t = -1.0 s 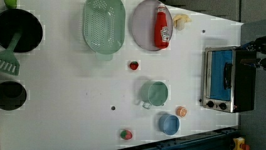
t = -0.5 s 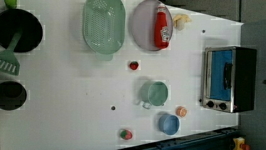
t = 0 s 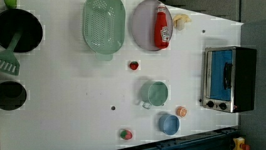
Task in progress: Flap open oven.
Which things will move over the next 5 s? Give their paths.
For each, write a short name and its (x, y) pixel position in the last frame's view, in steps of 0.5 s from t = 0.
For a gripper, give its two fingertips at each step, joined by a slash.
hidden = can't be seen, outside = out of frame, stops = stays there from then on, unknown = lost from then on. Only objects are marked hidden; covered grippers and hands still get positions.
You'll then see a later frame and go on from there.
blue oven door with black handle: (221, 75) (221, 75) (221, 75) (221, 75) (221, 75) (221, 75) (221, 75) (218, 75) (209, 75) (198, 75) (198, 75)
robot gripper: outside outside outside outside (238, 80)/(240, 79) (234, 80)/(236, 79) (230, 79)/(232, 78) (219, 77)/(221, 76) (197, 77)/(199, 76) (183, 75)/(186, 75) (184, 71)/(186, 70)

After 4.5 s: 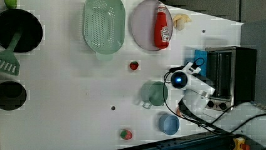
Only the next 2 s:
robot gripper: (183, 75)/(186, 75) (184, 71)/(186, 70) (184, 66)/(187, 65) (209, 66)/(211, 63) (249, 68)/(250, 65)

